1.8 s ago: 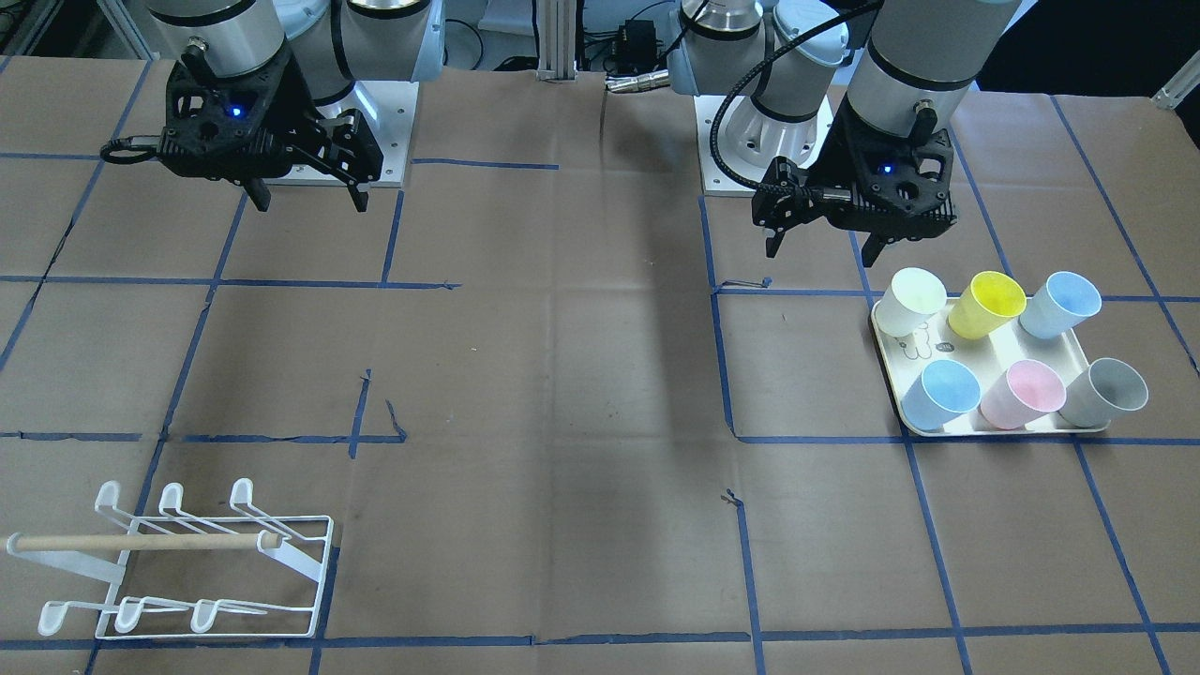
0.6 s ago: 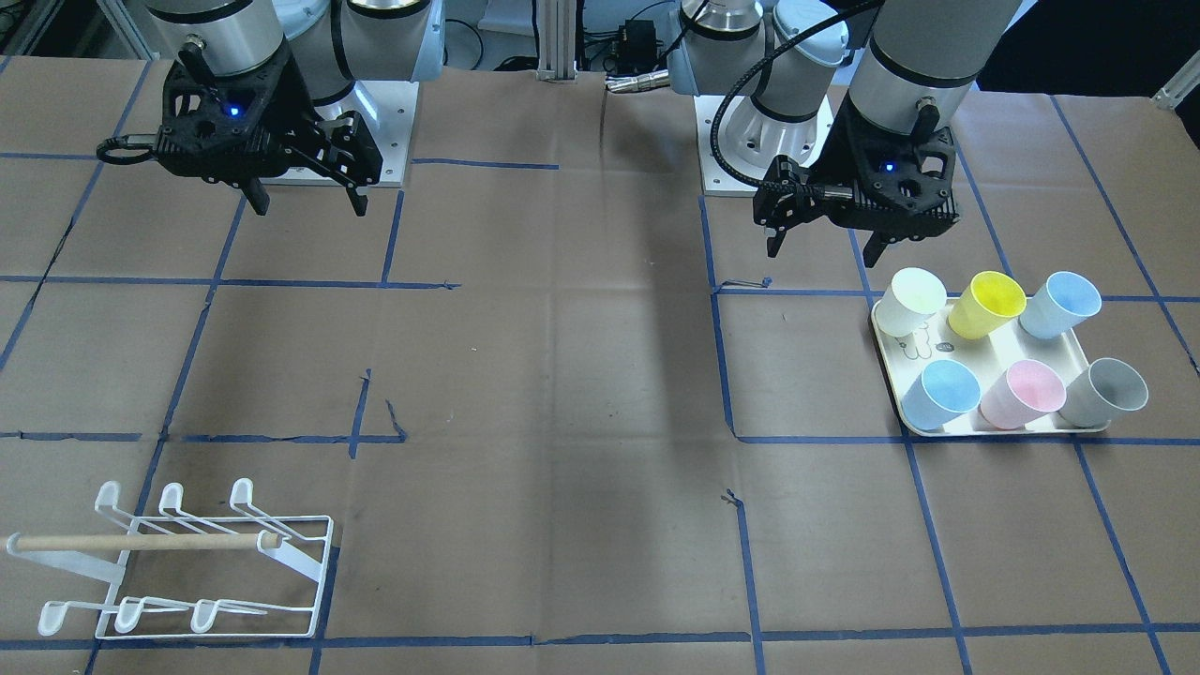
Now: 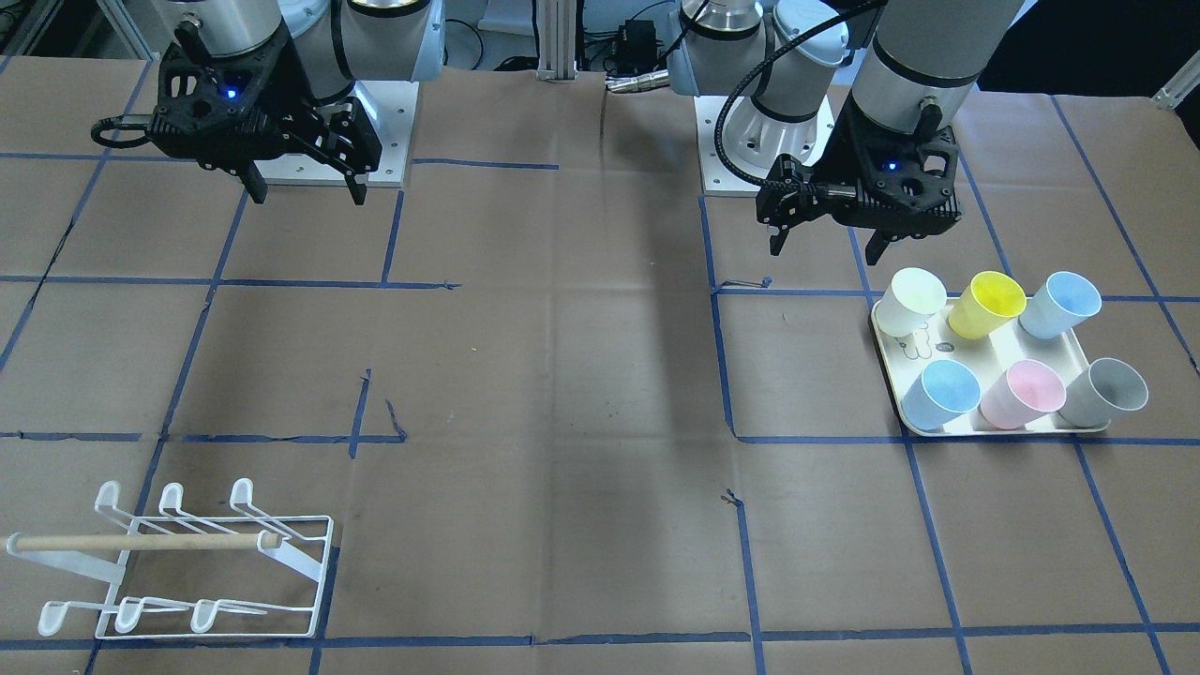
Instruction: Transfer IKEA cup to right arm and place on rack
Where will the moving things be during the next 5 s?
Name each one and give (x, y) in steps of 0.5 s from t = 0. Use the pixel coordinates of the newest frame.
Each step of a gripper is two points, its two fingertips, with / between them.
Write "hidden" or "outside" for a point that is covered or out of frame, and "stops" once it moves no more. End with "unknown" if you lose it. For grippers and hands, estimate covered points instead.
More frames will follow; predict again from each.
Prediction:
light blue cup: (941, 394) (941, 394) (941, 394) (941, 394) (941, 394) (941, 394) (941, 394) (941, 394) (939, 394) (958, 394) (1005, 395)
robot's left gripper: (865, 260)/(779, 252) (927, 269)/(843, 264) (1001, 299)/(920, 295) (1009, 354)/(932, 351) (990, 393)/(921, 390) (959, 393)/(894, 391) (943, 379)/(881, 377) (946, 375)/(886, 375) (935, 381)/(898, 381) (928, 387)/(926, 387) (973, 388)/(971, 388)
robot's right gripper: (359, 200)/(269, 199) (362, 203)/(272, 202) (361, 202)/(271, 201) (361, 207)/(272, 205) (373, 217)/(284, 218) (398, 259)/(319, 257) (411, 291)/(341, 289) (455, 274)/(403, 285) (454, 247)/(422, 273) (476, 219)/(452, 253) (478, 201)/(457, 244)

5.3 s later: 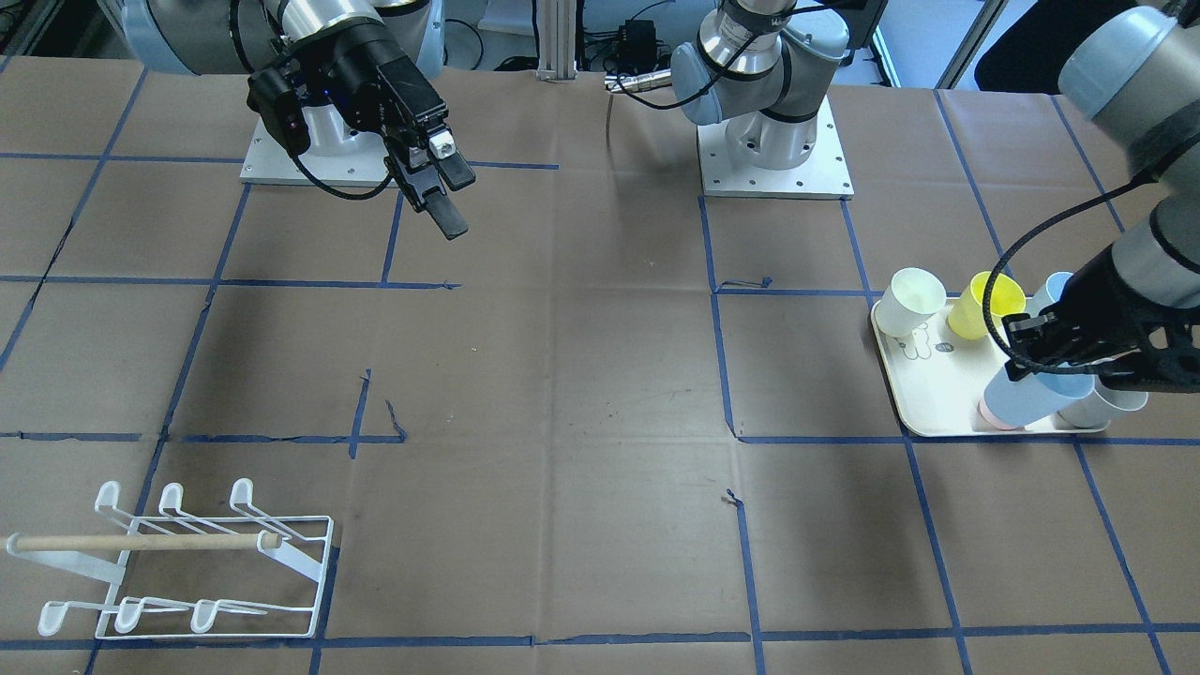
light blue cup: (1035, 396) (1029, 424) (935, 474) (818, 486) (694, 418) (599, 364) (583, 353) (566, 342) (561, 339) stops
robot's left gripper: (1012, 374)/(1010, 373) (1012, 392)/(1010, 392) (939, 452)/(937, 450) (788, 450)/(786, 448) (655, 378)/(653, 375) (584, 316)/(583, 314) (568, 306)/(567, 304) (565, 305)/(563, 303) (557, 300)/(556, 298) stops
robot's right gripper: (465, 189)/(460, 233) (455, 188)/(460, 231) (454, 192)/(459, 234) (455, 202)/(459, 241) (448, 223)/(455, 255) (434, 251)/(448, 271) (456, 262)/(465, 277) (480, 280)/(485, 293) (497, 306)/(501, 315) (505, 327)/(508, 332) (530, 348)/(528, 350)

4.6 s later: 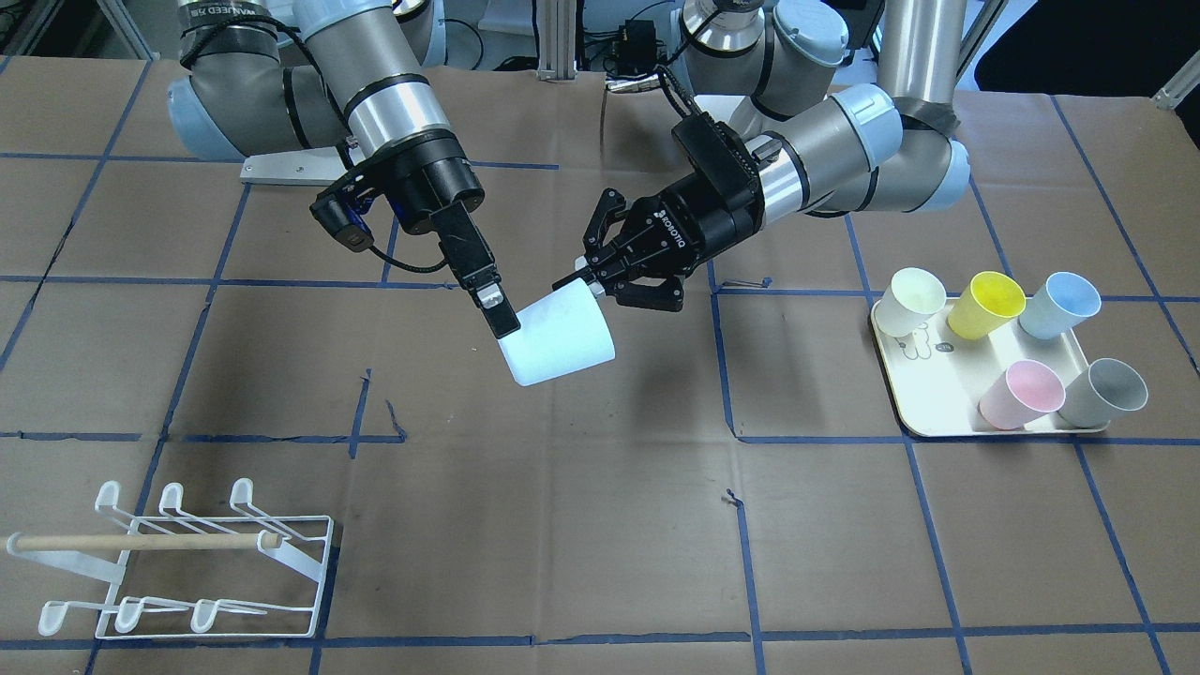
light blue cup: (557, 336) (557, 335) (557, 334) (558, 333) (559, 332) (558, 333) (510, 362) (388, 436) (266, 510) (214, 557) (188, 594)
robot's left gripper: (556, 299)/(555, 297) (556, 298)/(555, 296) (556, 297)/(555, 295) (556, 296)/(555, 294) (566, 307)/(552, 285) (600, 330)/(553, 257) (695, 367)/(632, 292) (806, 435)/(726, 364) (885, 515)/(787, 462) (883, 447)/(786, 422) (885, 296)/(797, 290)
robot's right gripper: (509, 332)/(511, 336) (532, 348)/(529, 350) (543, 348)/(538, 349) (547, 352)/(541, 353) (550, 352)/(544, 353) (550, 351)/(545, 352) (536, 370)/(527, 373) (411, 444)/(385, 453) (281, 526)/(216, 530) (185, 616)/(96, 619) (176, 671)/(85, 673)

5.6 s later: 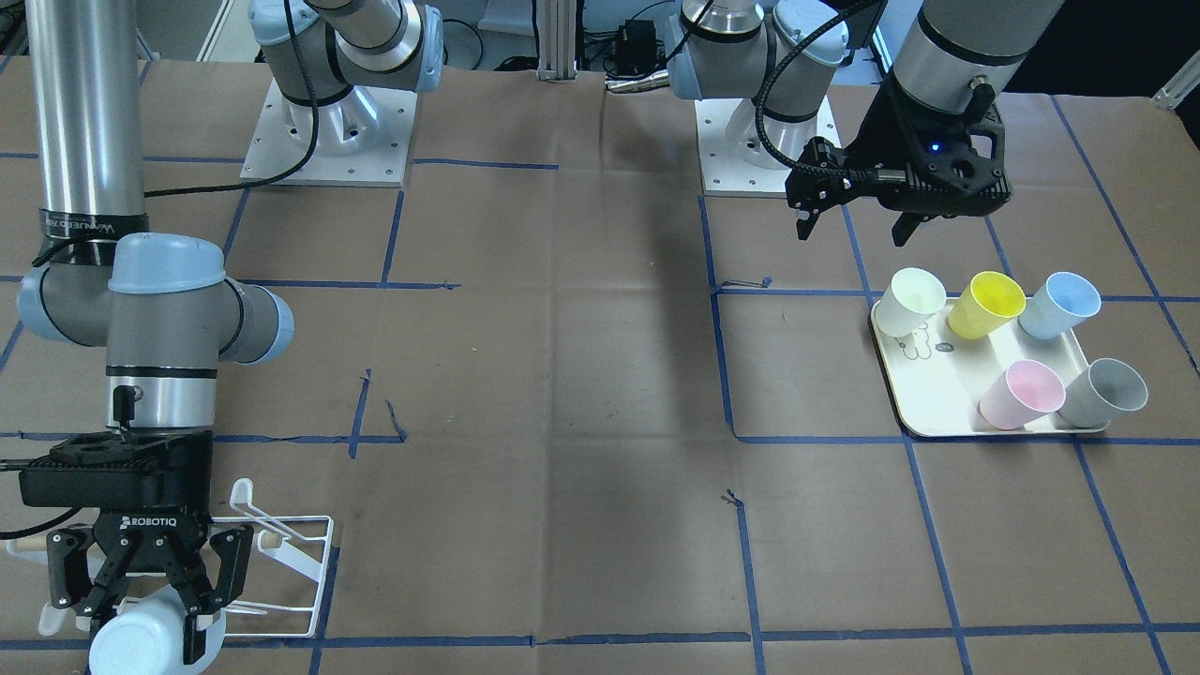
light blue cup: (156, 639) (186, 630) (217, 621) stops
white cup: (909, 302) (909, 302) (909, 302) (909, 302) (909, 302) (909, 302) (909, 302) (909, 302) (921, 306) (946, 310) (1005, 309)
robot's left gripper: (891, 242)/(804, 236) (926, 224)/(849, 222) (952, 203)/(886, 202) (954, 212)/(890, 210) (942, 248)/(882, 246) (925, 273)/(867, 272) (919, 284)/(863, 282) (913, 293)/(862, 291) (895, 296)/(882, 296) (926, 299)/(924, 299) (988, 277)/(987, 277)
robot's right gripper: (190, 659)/(107, 661) (211, 641)/(133, 643) (227, 630)/(122, 632) (204, 614)/(84, 617) (272, 524)/(163, 535) (364, 383)/(303, 410) (459, 312)/(444, 343) (450, 281)/(464, 313) (451, 293)/(464, 321) stops

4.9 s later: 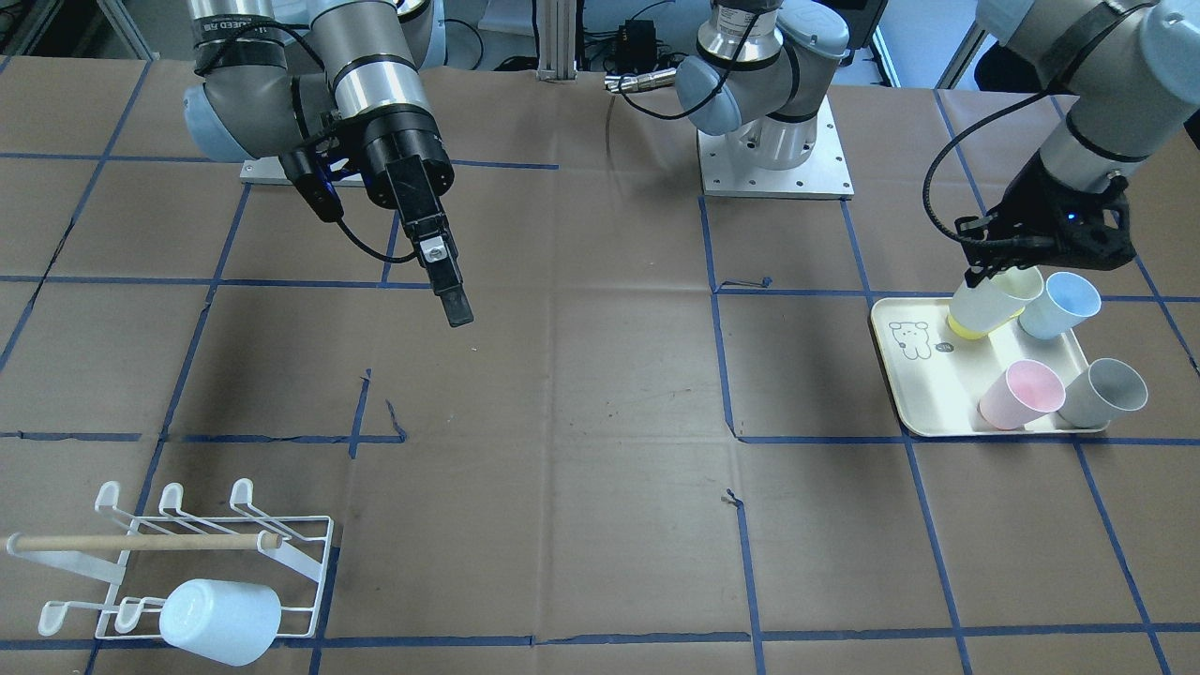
white cup: (996, 300) (1034, 338) (1033, 376) (898, 413) (768, 436) (668, 385) (608, 338) (581, 311) stops
robot's left gripper: (971, 283)/(970, 283) (1037, 287)/(1035, 287) (1019, 362)/(1017, 361) (901, 410)/(899, 409) (749, 392)/(747, 390) (661, 346)/(660, 344) (609, 304)/(608, 303) (580, 276)/(579, 274) stops
robot's right gripper: (449, 294)/(463, 322) (448, 292)/(462, 321) (449, 294)/(463, 322) (448, 290)/(462, 319) (448, 275)/(461, 300) (449, 261)/(460, 283) (464, 265)/(479, 282) (503, 275)/(515, 285) (520, 284)/(530, 290) (548, 300)/(553, 302) (560, 308)/(563, 308)

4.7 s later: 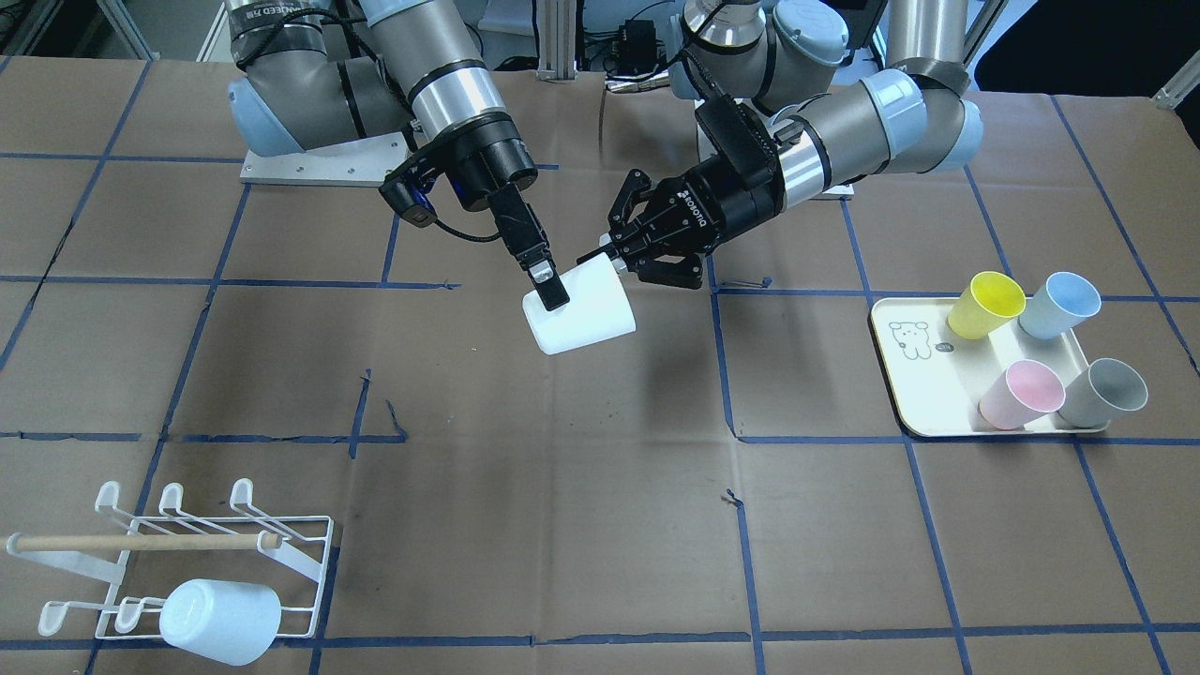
white cup: (579, 308) (580, 308) (581, 308) (582, 308) (583, 308) (572, 315) (560, 324) (478, 370) (365, 419) (252, 468) (167, 504)
robot's left gripper: (580, 273)/(579, 271) (580, 273)/(579, 271) (580, 273)/(579, 271) (581, 273)/(580, 271) (583, 273)/(581, 270) (612, 300)/(575, 233) (666, 320)/(617, 242) (778, 348)/(717, 270) (865, 424)/(784, 364) (894, 466)/(804, 425) (886, 425)/(793, 400)
robot's right gripper: (558, 306)/(561, 306) (563, 309)/(566, 310) (565, 316)/(567, 316) (567, 320)/(569, 319) (570, 321)/(572, 321) (570, 321)/(571, 321) (559, 331)/(561, 331) (483, 377)/(468, 384) (407, 390)/(385, 406) (350, 445)/(302, 459) (158, 517)/(78, 524)

